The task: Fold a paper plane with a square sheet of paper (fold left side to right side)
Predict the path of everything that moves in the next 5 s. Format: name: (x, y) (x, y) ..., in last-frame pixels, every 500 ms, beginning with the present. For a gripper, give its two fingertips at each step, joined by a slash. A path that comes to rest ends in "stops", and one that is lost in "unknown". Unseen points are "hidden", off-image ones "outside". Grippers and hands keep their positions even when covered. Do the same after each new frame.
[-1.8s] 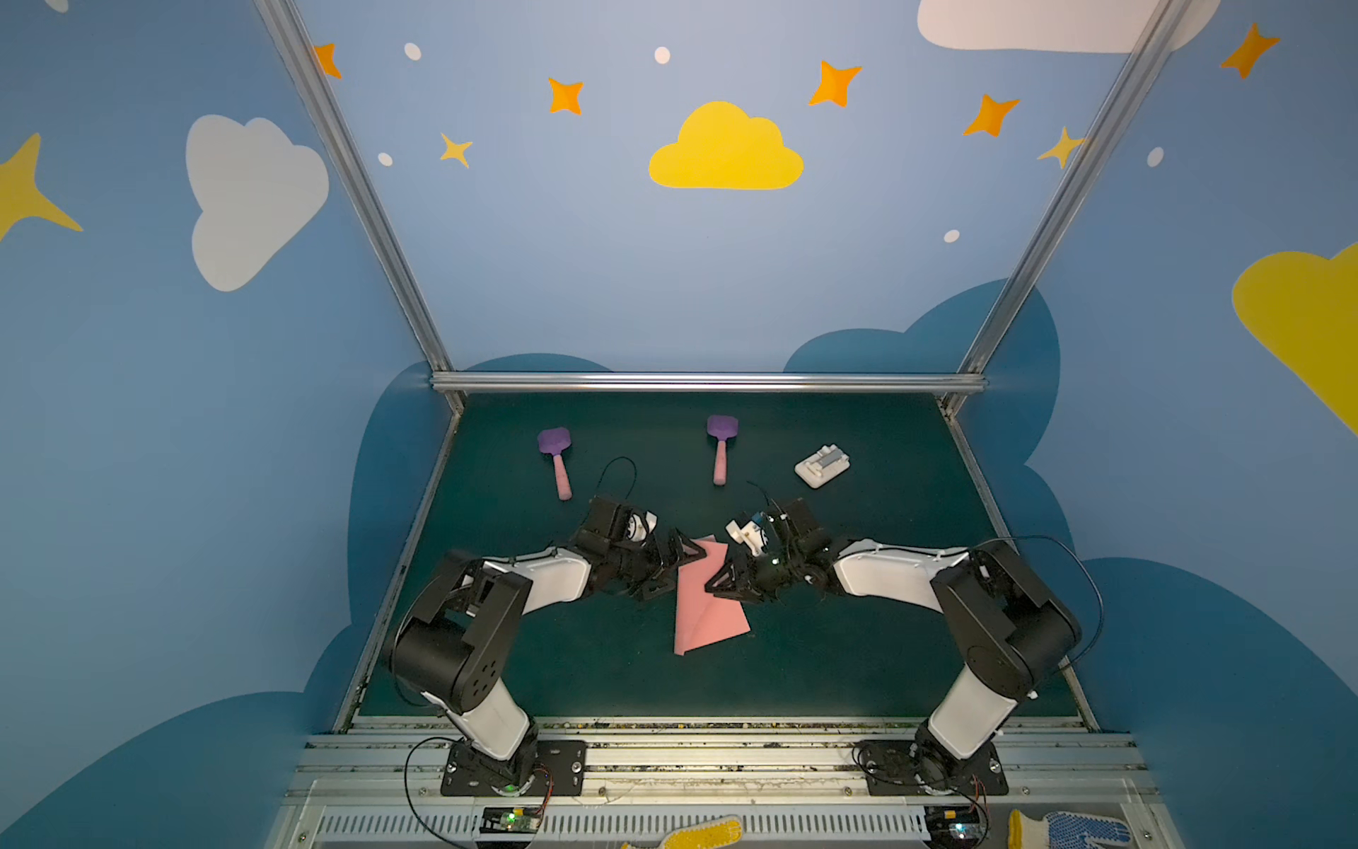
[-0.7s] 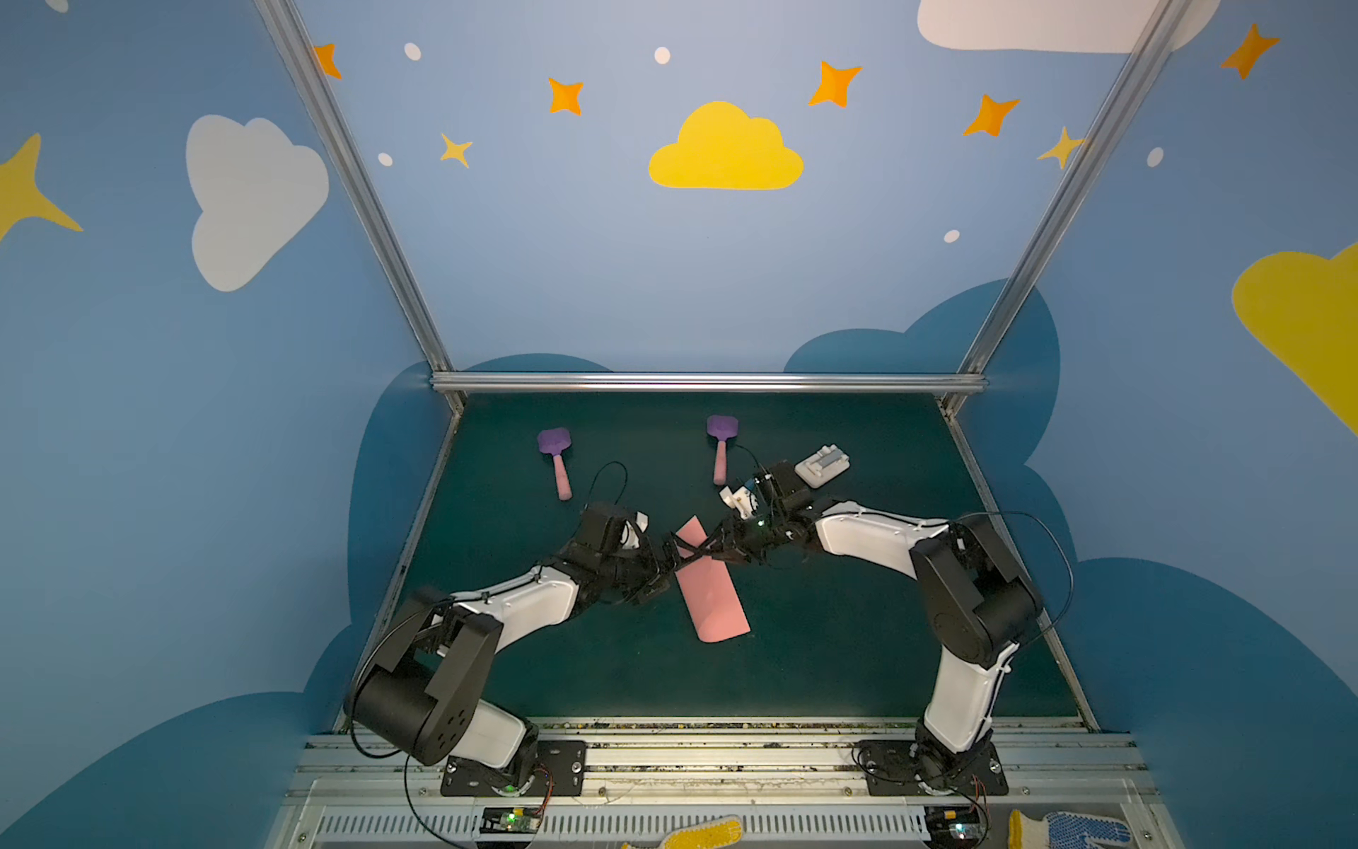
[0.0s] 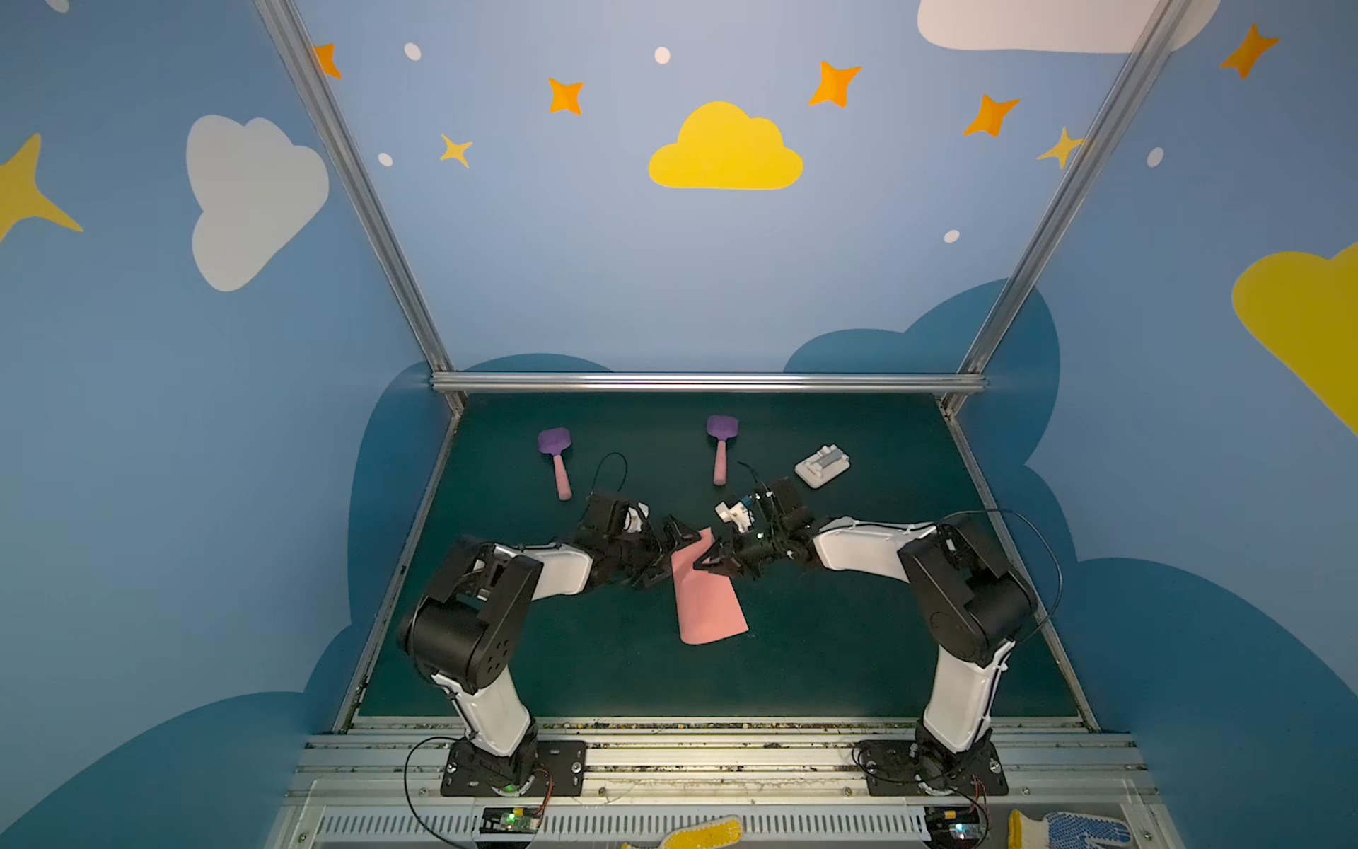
pink square paper: (707, 588) (715, 592) (768, 618) stops
robot's left gripper: (673, 566)/(700, 539) (676, 562)/(702, 535) (675, 563)/(701, 537) (676, 569)/(710, 548) (680, 586)/(720, 572) (681, 586)/(721, 573) (683, 585)/(723, 572) (683, 585)/(723, 572) (685, 587)/(722, 576) (713, 601)/(745, 593) (686, 597)/(725, 590)
robot's right gripper: (694, 566)/(694, 566) (693, 559)/(704, 569) (729, 566)/(737, 572) (798, 603)/(817, 614) (835, 624)/(858, 642) (824, 606)/(839, 621) (842, 615)/(861, 634) (817, 598)/(829, 611) (795, 591)/(806, 602) stops

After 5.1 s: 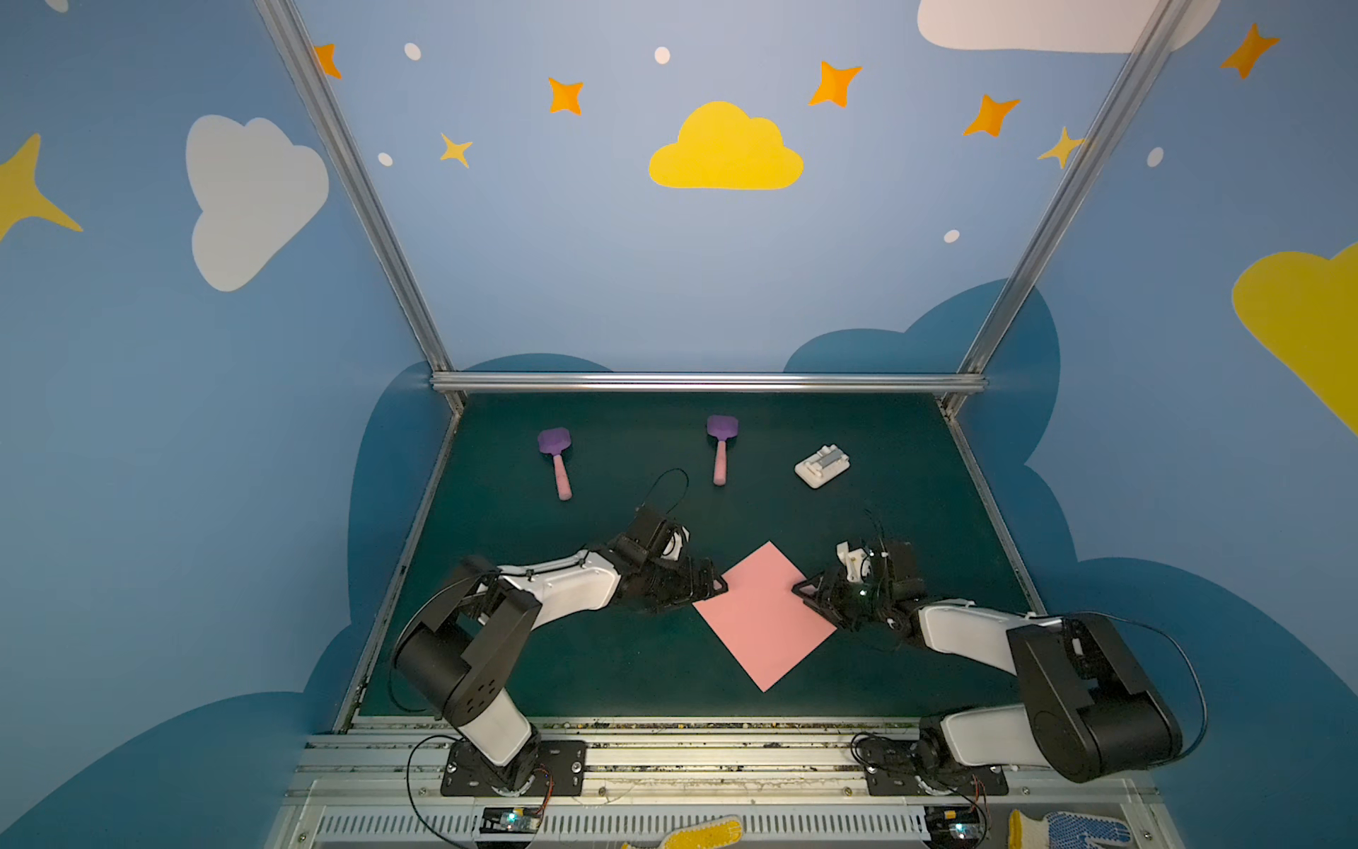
pink square paper: (766, 616) (766, 616) (766, 616) (767, 615) (768, 614) (768, 613) (765, 611) (766, 612) (768, 611) (769, 600) (770, 588)
robot's left gripper: (686, 598)/(725, 591) (715, 593)/(747, 585) (723, 589)/(757, 584) (722, 589)/(757, 585) (722, 589)/(757, 585) (722, 589)/(757, 585) (722, 589)/(757, 585) (722, 589)/(756, 585) (722, 589)/(756, 585) (722, 589)/(756, 585) (686, 561)/(722, 552)
robot's right gripper: (795, 591)/(805, 602) (794, 592)/(805, 602) (796, 596)/(812, 611) (830, 614)/(851, 635) (827, 601)/(842, 620) (831, 600)/(847, 621) (804, 589)/(819, 607) (820, 601)/(840, 622) (824, 601)/(844, 623) (821, 600)/(828, 608) (809, 547)/(809, 547)

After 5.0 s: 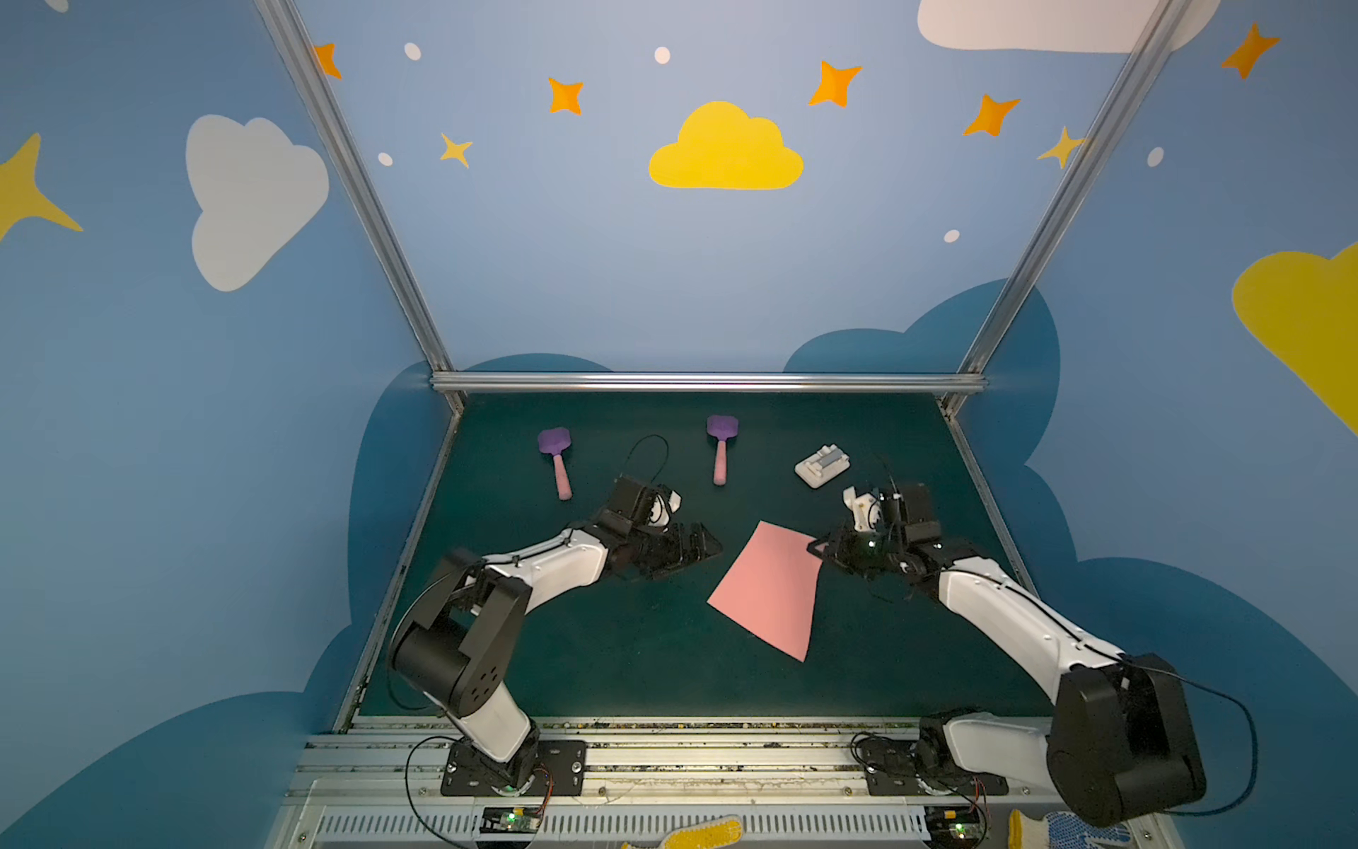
pink square paper: (770, 588) (774, 517) (746, 491) (740, 486) (756, 484) (755, 499) (743, 521) (719, 576) (715, 586) stops
robot's left gripper: (686, 561)/(722, 552) (679, 523)/(712, 519) (681, 477)/(709, 489) (692, 448)/(707, 463) (702, 473)/(707, 478) (712, 482)/(712, 482) (692, 508)/(692, 508) (676, 566)/(676, 566) (673, 561)/(673, 561) (668, 555)/(668, 555) (690, 557)/(690, 557)
robot's right gripper: (809, 547)/(809, 547) (785, 477)/(785, 477) (758, 449)/(758, 449) (756, 432)/(756, 432) (770, 429)/(770, 429) (776, 434)/(776, 434) (786, 480)/(795, 493) (805, 537)/(822, 552) (762, 569)/(769, 572) (748, 564)/(748, 564) (747, 569)/(747, 570)

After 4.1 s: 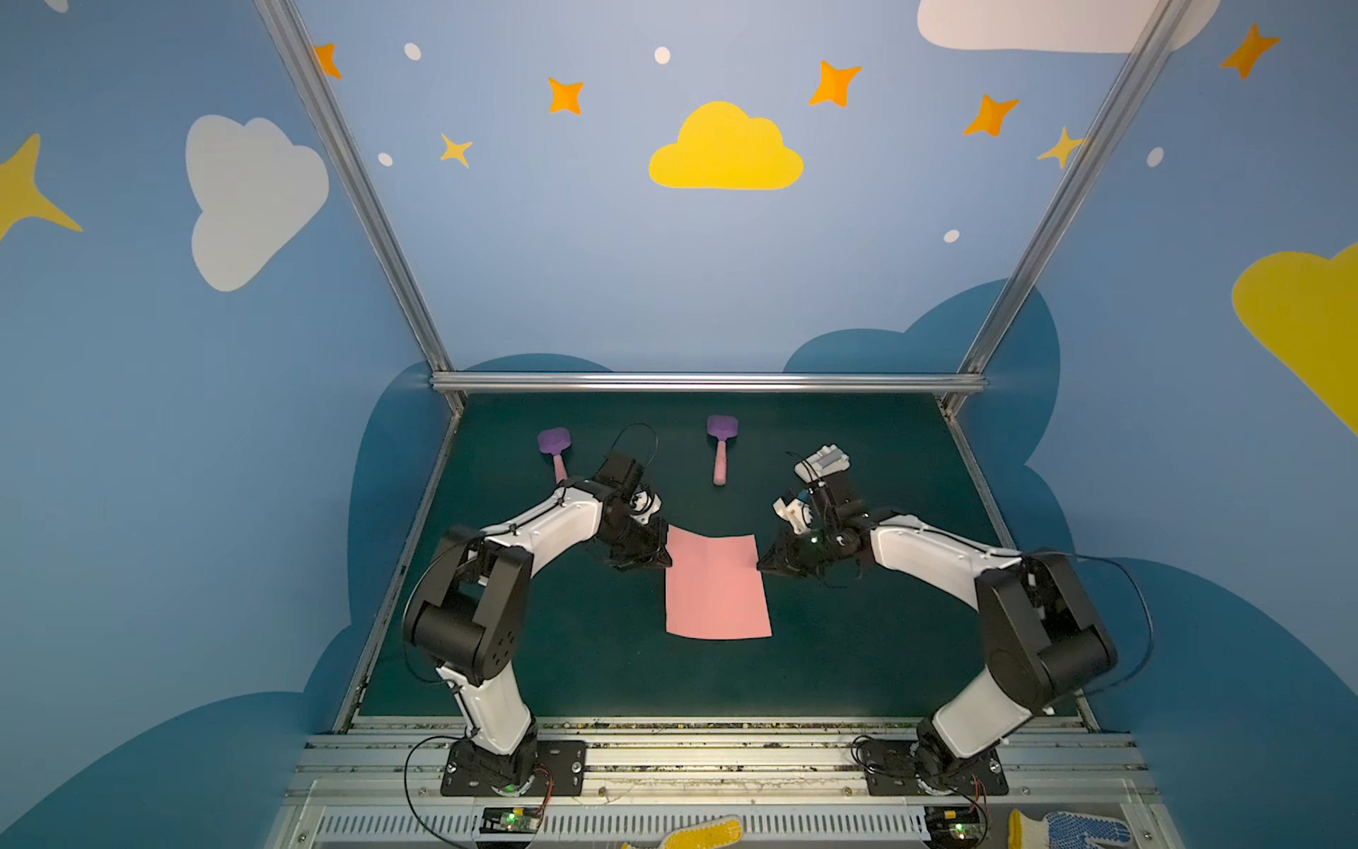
robot's left gripper: (671, 561)/(671, 561) (669, 555)/(669, 555) (700, 559)/(700, 559) (731, 567)/(731, 567) (738, 564)/(738, 564) (745, 567)/(745, 567) (748, 571)/(748, 571) (748, 572)/(748, 572) (748, 572)/(748, 572) (733, 558)/(761, 558) (685, 568)/(718, 564)
robot's right gripper: (759, 565)/(759, 566) (748, 567)/(748, 567) (746, 569)/(746, 569) (744, 569)/(744, 569) (756, 558)/(756, 558) (754, 565)/(754, 565) (758, 568)/(758, 568) (745, 597)/(745, 597) stops

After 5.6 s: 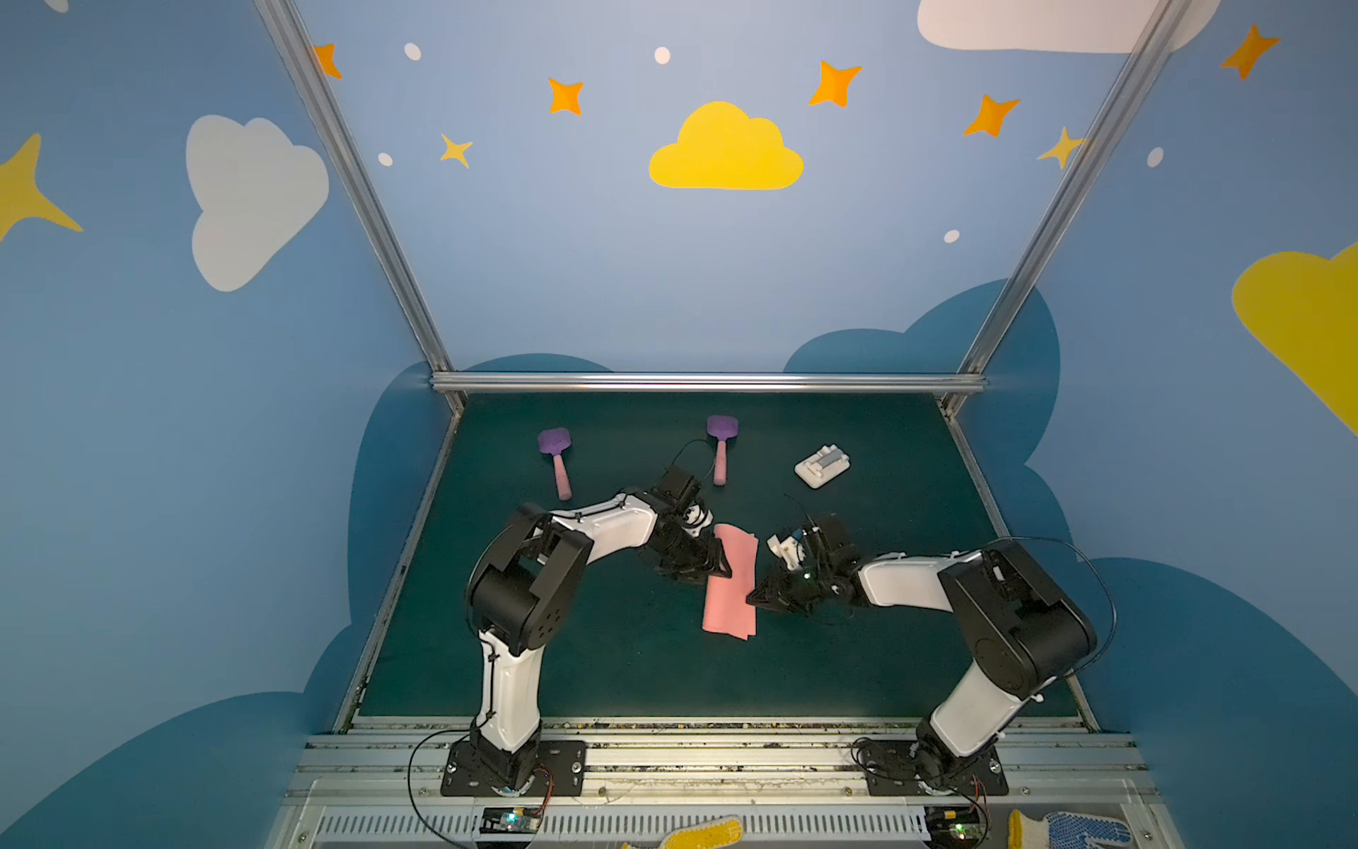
robot's right gripper: (749, 599)/(749, 599) (771, 563)/(771, 563) (766, 577)/(766, 577) (762, 578)/(762, 578) (759, 577)/(759, 577) (759, 577)/(759, 577) (758, 575)/(758, 575) (749, 566)/(749, 566) stops

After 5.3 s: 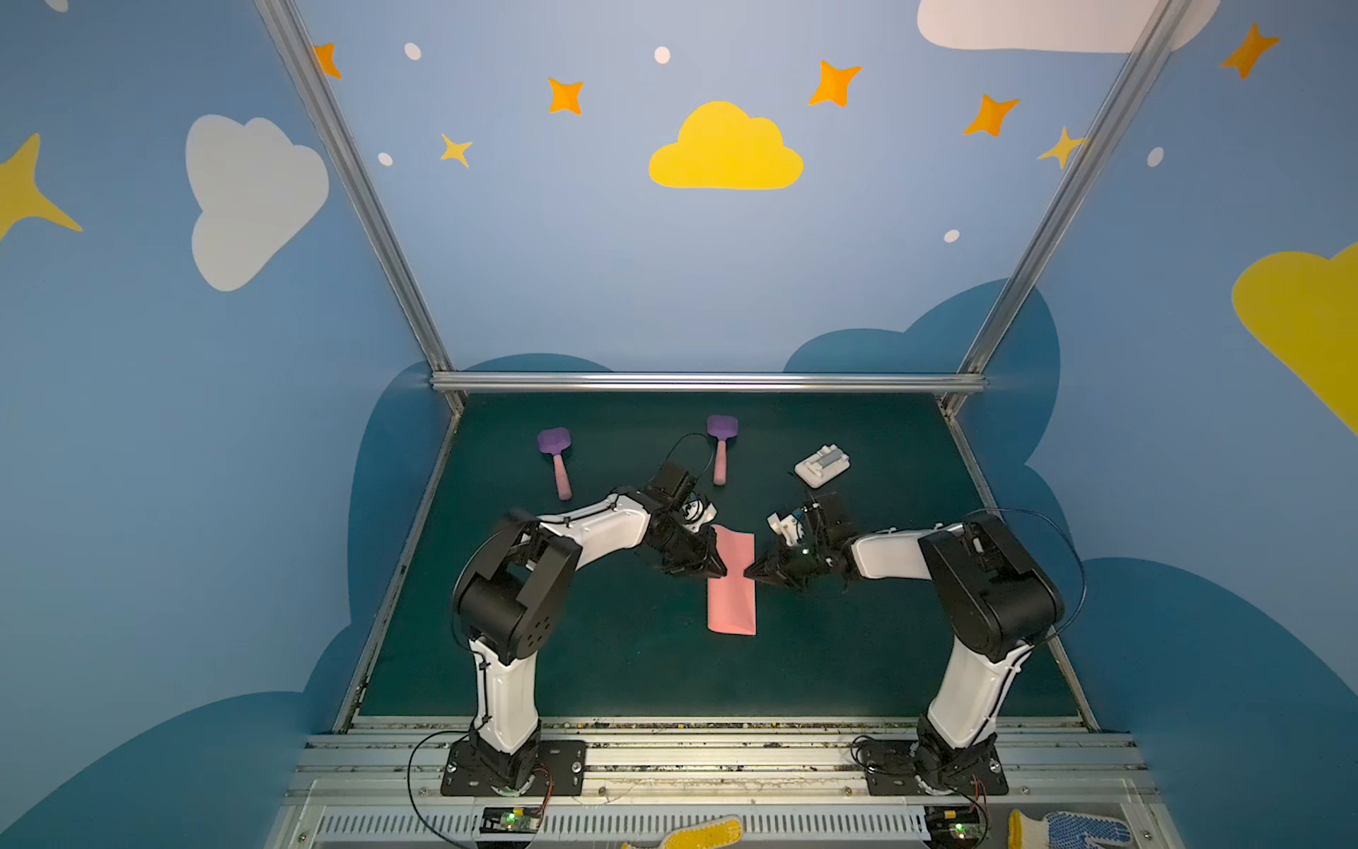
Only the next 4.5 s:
robot's left gripper: (722, 571)/(726, 571) (713, 587)/(715, 587) (726, 539)/(726, 539) (711, 563)/(711, 563) (698, 549)/(698, 549) (718, 541)/(718, 541) (705, 541)/(705, 541) (704, 542)/(704, 542) (710, 608)/(710, 607) (700, 619)/(700, 619)

